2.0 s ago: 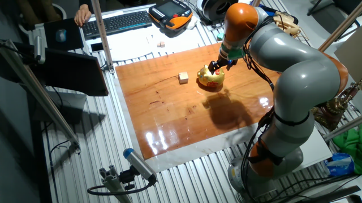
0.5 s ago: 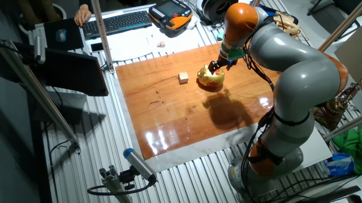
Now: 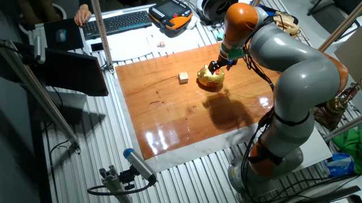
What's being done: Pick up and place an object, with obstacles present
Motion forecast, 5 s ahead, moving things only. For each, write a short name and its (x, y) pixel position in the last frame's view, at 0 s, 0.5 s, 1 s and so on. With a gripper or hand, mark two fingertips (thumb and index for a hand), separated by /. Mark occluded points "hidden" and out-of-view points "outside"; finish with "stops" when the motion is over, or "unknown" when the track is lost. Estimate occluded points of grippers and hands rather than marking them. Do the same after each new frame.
hand on the left: (87, 21)/(81, 26) (87, 21)/(81, 26) (87, 21)/(81, 26) (87, 21)/(81, 26) (87, 21)/(81, 26) (87, 21)/(81, 26) (87, 20)/(81, 26) (87, 19)/(80, 25) (86, 17)/(79, 25) (107, 8)/(102, 12) outside
gripper: (212, 74)/(226, 70) (212, 74)/(226, 70) (213, 74)/(224, 71) (215, 74)/(220, 72) (213, 73)/(213, 73) (204, 75)/(204, 75) (201, 77)/(201, 77) (199, 78)/(199, 78) (197, 81)/(197, 81) stops

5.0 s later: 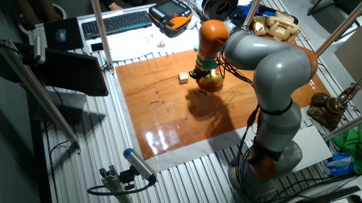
gripper: (197, 81)/(197, 81) (190, 78)/(190, 78) (185, 77)/(185, 77) (185, 76)/(185, 76) (185, 76)/(185, 76) (184, 75)/(184, 75) (184, 75)/(184, 75) (183, 75)/(185, 75) (181, 75)/(188, 74) (178, 75)/(190, 74) (176, 76)/(190, 74)

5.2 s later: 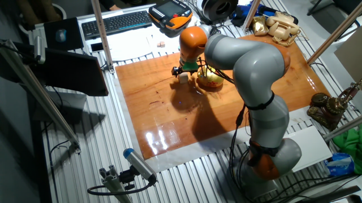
small wooden cube: (183, 78) (183, 78) (183, 78) (183, 78) (184, 77) (184, 76) (186, 75) (190, 73) (195, 72) (201, 71) (203, 71)
gripper: (176, 76)/(190, 75) (176, 77)/(190, 75) (176, 78)/(189, 75) (177, 79)/(187, 77) (177, 79)/(187, 77) (180, 77)/(188, 75) (181, 75)/(189, 74) (185, 73)/(193, 71) (192, 70)/(200, 69) (197, 71)/(205, 69) (198, 71)/(206, 69)

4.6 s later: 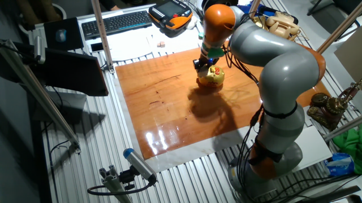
small wooden cube: (203, 71) (203, 71) (203, 70) (208, 64) (216, 61) (225, 62) (229, 64) (232, 66) (232, 66) (234, 65) (238, 65)
gripper: (198, 71)/(206, 69) (198, 71)/(206, 70) (198, 71)/(206, 70) (203, 63)/(211, 62) (211, 61)/(219, 59) (220, 62)/(228, 60) (225, 65)/(233, 63) (227, 66)/(234, 65) (227, 66)/(235, 65) (230, 64)/(238, 63) (232, 65)/(240, 64)

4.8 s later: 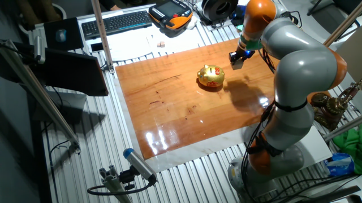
small wooden cube: (237, 64) (239, 67) (242, 69) (242, 73) (241, 76) (240, 78) (238, 80) stops
gripper: (232, 64)/(240, 63) (234, 67)/(242, 65) (237, 70)/(244, 68) (237, 75)/(244, 73) (236, 78)/(243, 76) (235, 80)/(242, 78) (234, 81)/(241, 79) (233, 82)/(240, 80) (233, 82)/(240, 80) (232, 81)/(241, 79) (232, 77)/(241, 75)

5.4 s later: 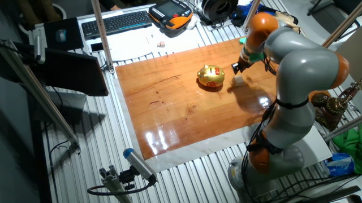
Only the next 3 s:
hand on the right: (113, 12)/(119, 12) (113, 12)/(119, 12) (113, 12)/(119, 12) (113, 12)/(119, 12) (115, 11)/(121, 12) (119, 14)/(125, 15) (124, 17)/(130, 18)
gripper: (234, 73)/(239, 72) (238, 67)/(238, 67) (237, 64)/(237, 64) stops

